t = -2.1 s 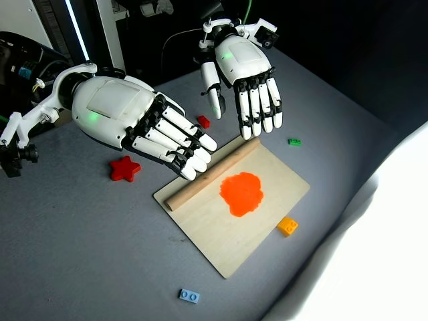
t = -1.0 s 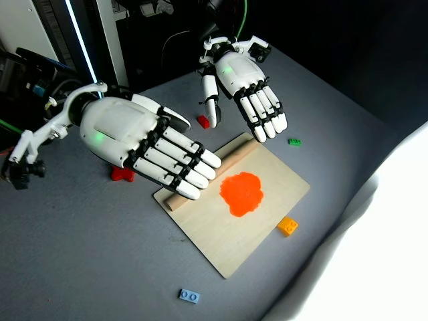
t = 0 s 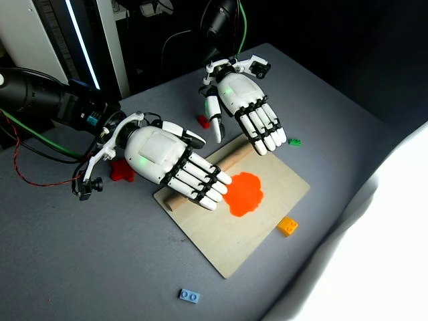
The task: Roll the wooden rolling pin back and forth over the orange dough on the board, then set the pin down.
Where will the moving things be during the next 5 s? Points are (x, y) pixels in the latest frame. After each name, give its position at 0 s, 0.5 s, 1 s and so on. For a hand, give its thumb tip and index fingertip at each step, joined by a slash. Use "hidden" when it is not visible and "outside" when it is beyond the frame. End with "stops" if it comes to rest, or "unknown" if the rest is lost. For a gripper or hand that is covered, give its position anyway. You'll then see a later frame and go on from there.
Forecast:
wooden rolling pin: (213, 173) (213, 173) (213, 173) (213, 173) (214, 175) (215, 177) (216, 179) (218, 183) (221, 189) (225, 198) (229, 203)
left robot hand: (205, 144)/(231, 181) (211, 149)/(235, 184) (213, 152)/(237, 188) (215, 156)/(238, 193) (217, 159)/(240, 197) (219, 163)/(241, 201) (222, 166)/(242, 205) (224, 170)/(245, 206) (226, 177)/(248, 211) (228, 187)/(251, 219) (232, 192)/(256, 224)
right robot hand: (219, 142)/(263, 154) (216, 150)/(259, 164) (215, 153)/(257, 167) (214, 156)/(255, 170) (215, 159)/(257, 172) (217, 162)/(261, 174) (220, 165)/(264, 176) (222, 167)/(266, 179) (228, 169)/(270, 183) (236, 172)/(276, 187) (238, 177)/(279, 192)

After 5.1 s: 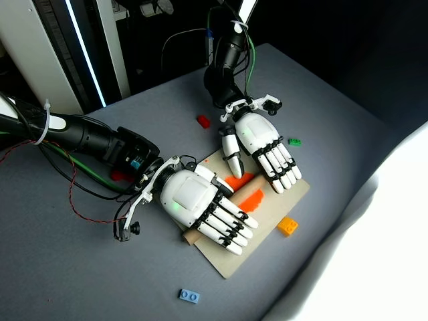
wooden rolling pin: (230, 204) (234, 209) (238, 213) (241, 218) (244, 222) stops
left robot hand: (233, 193)/(257, 225) (236, 197)/(261, 230) (239, 202)/(264, 237) (241, 207)/(266, 243) (244, 211)/(268, 250) stops
right robot hand: (239, 178)/(280, 193) (237, 183)/(279, 199) (242, 188)/(284, 205) (249, 191)/(291, 208) (251, 194)/(293, 210) (252, 196)/(295, 213) (253, 198)/(296, 215) (253, 198)/(296, 215) (252, 198)/(295, 215) stops

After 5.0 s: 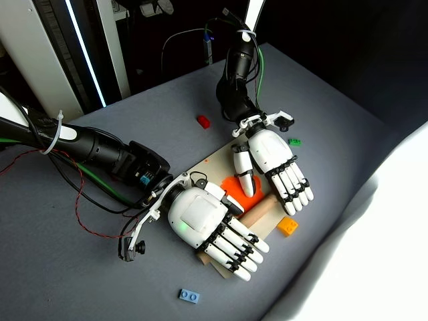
wooden rolling pin: (244, 223) (243, 222) (242, 221) (241, 219) (239, 217) (237, 214) (233, 210) (230, 207) (228, 204) (224, 200) (221, 196)
left robot hand: (243, 212)/(268, 251) (241, 210)/(265, 248) (239, 208)/(263, 245) (238, 206)/(261, 243) (236, 203)/(257, 239) (234, 199)/(252, 233) (231, 195)/(248, 229) (229, 193)/(245, 227) (226, 190)/(242, 225) (223, 188)/(239, 221) (219, 185)/(235, 218)
right robot hand: (250, 196)/(292, 215) (248, 195)/(290, 214) (246, 194)/(288, 213) (245, 191)/(287, 211) (245, 188)/(284, 208) (244, 184)/(280, 202) (241, 180)/(276, 198) (237, 177)/(273, 195) (234, 173)/(270, 191) (232, 170)/(267, 187) (229, 167)/(264, 184)

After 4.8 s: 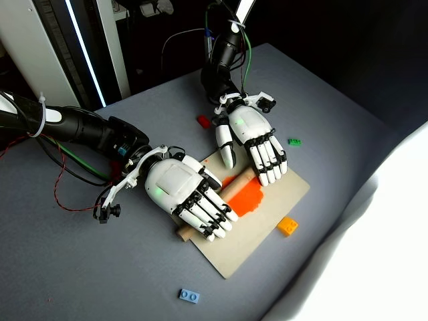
wooden rolling pin: (223, 197) (220, 193) (217, 189) (215, 187) (213, 185) stops
left robot hand: (221, 186)/(237, 219) (217, 183)/(233, 216) (214, 179)/(229, 212) (212, 177)/(228, 210) (211, 176)/(226, 208) (211, 174)/(227, 206) (214, 174)/(229, 206) (217, 173)/(232, 206) (224, 171)/(240, 205) (236, 172)/(255, 212) (219, 185)/(242, 236)
right robot hand: (230, 168)/(265, 185) (227, 165)/(262, 182) (224, 162)/(259, 179) (224, 161)/(257, 179) (223, 160)/(256, 179) (225, 160)/(257, 179) (230, 160)/(263, 181) (235, 160)/(269, 183) (241, 156)/(276, 181) (236, 141)/(270, 170) (226, 132)/(258, 165)

